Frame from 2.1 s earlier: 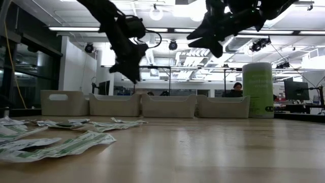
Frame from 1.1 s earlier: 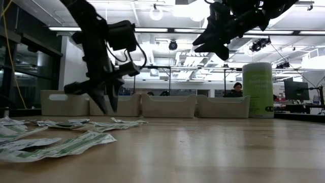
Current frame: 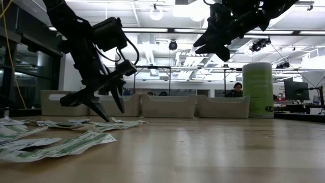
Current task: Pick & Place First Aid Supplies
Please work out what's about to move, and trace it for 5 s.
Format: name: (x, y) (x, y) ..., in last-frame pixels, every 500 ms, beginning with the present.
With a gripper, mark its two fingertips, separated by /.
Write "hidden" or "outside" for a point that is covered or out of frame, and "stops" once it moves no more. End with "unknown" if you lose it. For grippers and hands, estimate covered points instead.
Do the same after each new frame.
green and white wrapped bandage: (129, 121) (132, 121) (136, 118) (147, 98) (165, 60) (175, 38) (175, 36) (176, 34) (185, 47) (196, 63) (207, 79)
robot's left gripper: (107, 127)/(122, 120) (109, 134)/(124, 127) (109, 134)/(110, 134) (120, 114)/(120, 114) (160, 44)/(160, 44) (164, 34)/(164, 34) (165, 31)/(165, 31) (165, 31)/(165, 31) (164, 34)/(164, 34) (158, 35)/(162, 30) (148, 30)/(152, 24)
robot's right gripper: (194, 46)/(195, 52) (194, 47)/(195, 53) (196, 50)/(197, 55) (197, 49)/(198, 55) (190, 38)/(190, 44) (188, 30)/(188, 41) (180, 30)/(180, 41) (180, 34)/(180, 36) (182, 38)/(182, 38) (188, 53)/(188, 53) (210, 79)/(210, 79)

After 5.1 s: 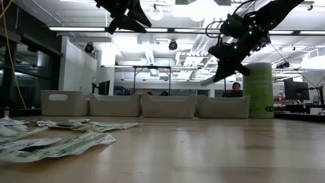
small white wipe packet: (79, 121) (79, 121) (79, 121) (79, 121) (79, 121) (79, 121) (77, 121) (76, 116) (96, 100) (138, 79) (159, 77)
robot's left gripper: (147, 31)/(152, 25) (141, 39)/(146, 34) (126, 53)/(132, 49) (100, 74)/(105, 72) (89, 106)/(92, 104) (81, 123)/(82, 122) (70, 134)/(69, 134) (68, 132)/(68, 132) (96, 102)/(96, 102) (148, 73)/(148, 73) (157, 72)/(157, 72)
robot's right gripper: (213, 81)/(213, 81) (218, 94)/(219, 95) (215, 86)/(222, 89) (211, 58)/(216, 64) (214, 36)/(216, 44) (214, 35)/(216, 44) (216, 39)/(218, 47) (217, 40)/(219, 49) stops

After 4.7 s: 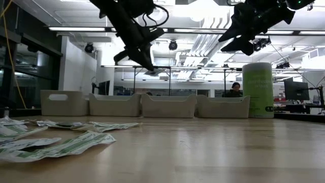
small white wipe packet: (154, 72) (163, 81) (161, 92) hidden hidden hidden hidden hidden hidden hidden hidden
robot's left gripper: (153, 71)/(153, 71) (161, 80)/(161, 80) (160, 90)/(160, 90) (158, 92)/(162, 89) (148, 72)/(152, 69) (109, 81)/(116, 78) (95, 101)/(105, 97) (88, 118)/(99, 113) (83, 127)/(95, 121) (84, 130)/(96, 123) (88, 136)/(99, 129)

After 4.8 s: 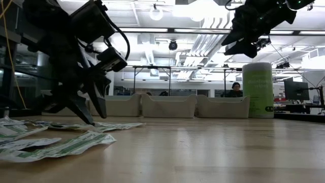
green and white wrapped bandage: (119, 126) (121, 125) (122, 124) (158, 90) (177, 61) (187, 39) (189, 36) (188, 37) (201, 61) (213, 84) (220, 96)
robot's left gripper: (85, 136)/(97, 129) (91, 136)/(96, 133) (102, 126)/(102, 126) (146, 77)/(146, 77) (174, 37)/(174, 37) (178, 25)/(178, 25) (178, 24)/(178, 24) (175, 23)/(178, 16) (141, 19)/(149, 9) (134, 19)/(140, 11) (132, 22)/(138, 14)
robot's right gripper: (221, 45)/(224, 54) (222, 45)/(224, 54) (221, 45)/(224, 54) (219, 38)/(219, 48) (208, 29)/(205, 41) (201, 29)/(198, 41) (197, 39)/(196, 42) (197, 41)/(197, 41) (202, 62)/(202, 62) (221, 82)/(221, 82) (224, 98)/(224, 98)

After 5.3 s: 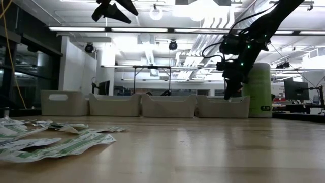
small white wipe packet: (11, 121) (11, 121) (11, 121) (11, 121) (11, 121) (11, 122) (11, 122) (8, 123) (17, 114) (78, 80) (113, 72)
robot's left gripper: (131, 22)/(138, 15) (130, 24)/(137, 17) (127, 28)/(134, 21) (103, 47)/(110, 41) (51, 80)/(66, 76) (13, 99)/(35, 96) outside/(14, 117) outside/(3, 124) (6, 119)/(6, 119) (83, 73)/(83, 73) (117, 70)/(117, 70)
robot's right gripper: (226, 99)/(226, 99) (222, 98)/(224, 98) (205, 70)/(208, 74) (202, 61)/(205, 66) stops

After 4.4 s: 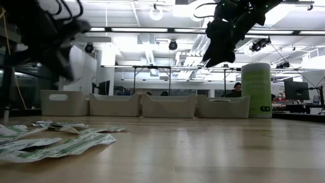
small white wipe packet: (71, 81) (106, 73) (137, 68) (151, 79) (164, 87) (160, 97) hidden hidden hidden hidden hidden
robot's left gripper: (71, 82)/(71, 82) (113, 69)/(113, 69) (137, 68)/(137, 68) (151, 79)/(151, 79) (164, 87)/(164, 87) (160, 93)/(162, 93) (149, 86)/(153, 86) (122, 82)/(127, 82) (79, 90)/(85, 89) (40, 94)/(48, 94) (44, 93)/(37, 94)

